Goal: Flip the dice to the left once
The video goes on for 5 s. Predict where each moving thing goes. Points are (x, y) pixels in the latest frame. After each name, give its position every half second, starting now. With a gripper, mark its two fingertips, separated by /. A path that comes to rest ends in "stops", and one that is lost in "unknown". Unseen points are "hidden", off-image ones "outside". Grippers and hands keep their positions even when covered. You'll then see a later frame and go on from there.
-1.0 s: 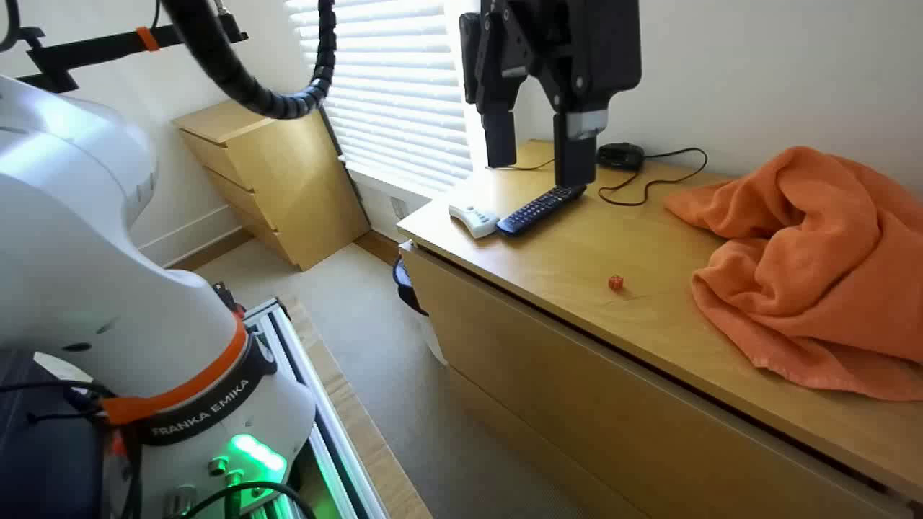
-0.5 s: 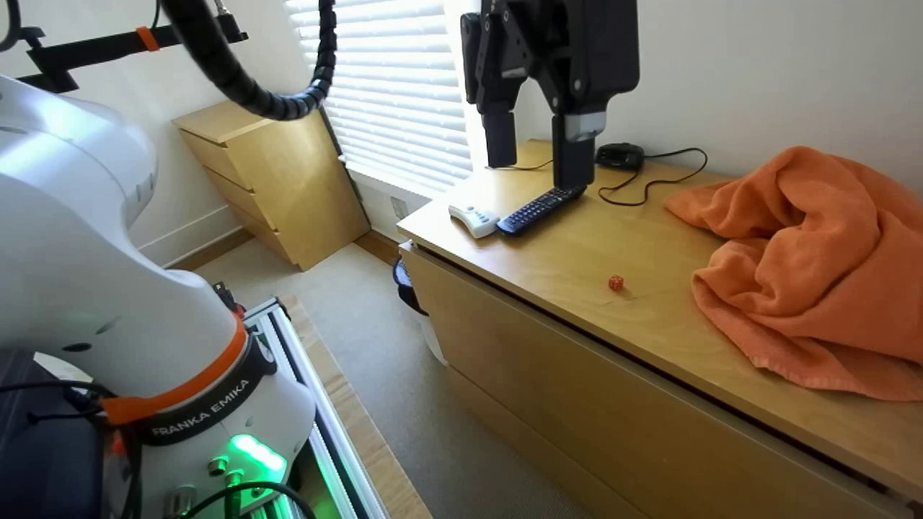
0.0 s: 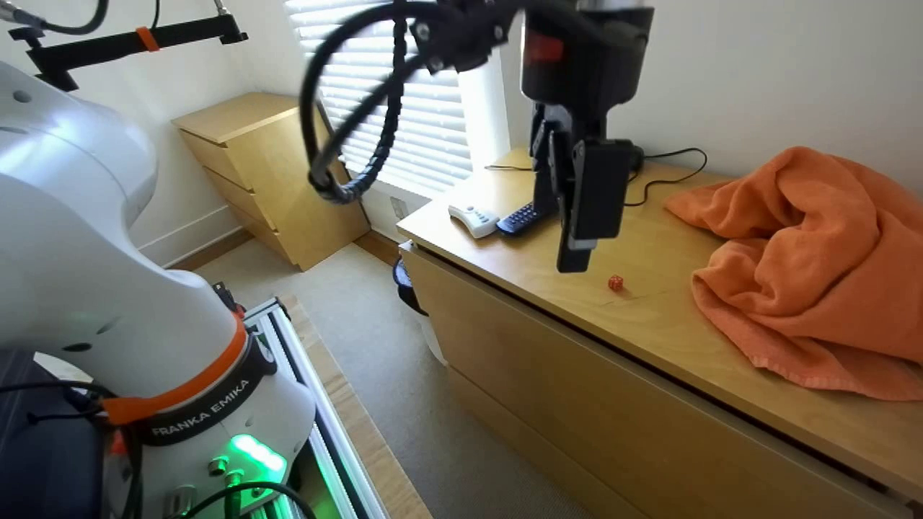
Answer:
gripper: (573, 269)/(545, 215) (599, 265)/(598, 207) (612, 261)/(627, 206) (603, 269)/(627, 219) (605, 291)/(634, 249) (605, 297)/(636, 260) (610, 296)/(630, 272) (619, 286)/(625, 279) (615, 294)/(636, 271) (615, 284)/(621, 277) (610, 273)/(616, 267)

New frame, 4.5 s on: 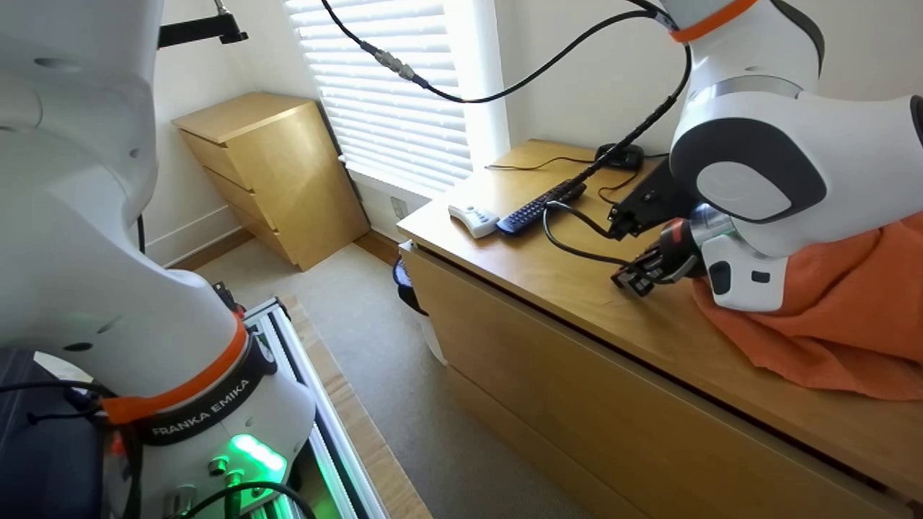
gripper: (615, 284)/(621, 277) (609, 274)/(615, 268) (624, 266)/(628, 260) (626, 267)/(629, 260) (636, 267)/(638, 260) (640, 273)/(642, 266) (633, 279)/(638, 255) (638, 278)/(645, 241) (642, 275)/(647, 238) (637, 270)/(643, 235) (646, 253)/(650, 217)

